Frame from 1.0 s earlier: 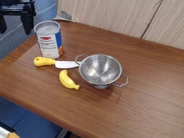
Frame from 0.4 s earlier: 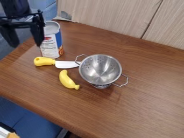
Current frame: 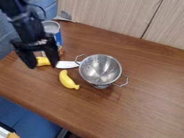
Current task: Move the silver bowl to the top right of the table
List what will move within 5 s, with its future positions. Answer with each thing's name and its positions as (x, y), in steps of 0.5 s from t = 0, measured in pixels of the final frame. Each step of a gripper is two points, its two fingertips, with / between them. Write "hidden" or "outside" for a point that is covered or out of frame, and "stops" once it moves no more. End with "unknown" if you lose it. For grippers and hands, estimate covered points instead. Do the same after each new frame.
silver colander bowl: (101, 71) (101, 71) (101, 71) (101, 71) (102, 72) (104, 72) (105, 57) (114, 34) (124, 35) (135, 41) (138, 43)
black robot gripper: (32, 68)/(54, 67) (45, 71)/(67, 70) (58, 74)/(79, 73) (71, 78)/(92, 76) (78, 77)/(92, 76) (83, 75)/(89, 75) (85, 60)/(90, 60) (96, 39)/(100, 37) (107, 39)/(111, 37) (118, 45)/(122, 43) (119, 48)/(126, 45)

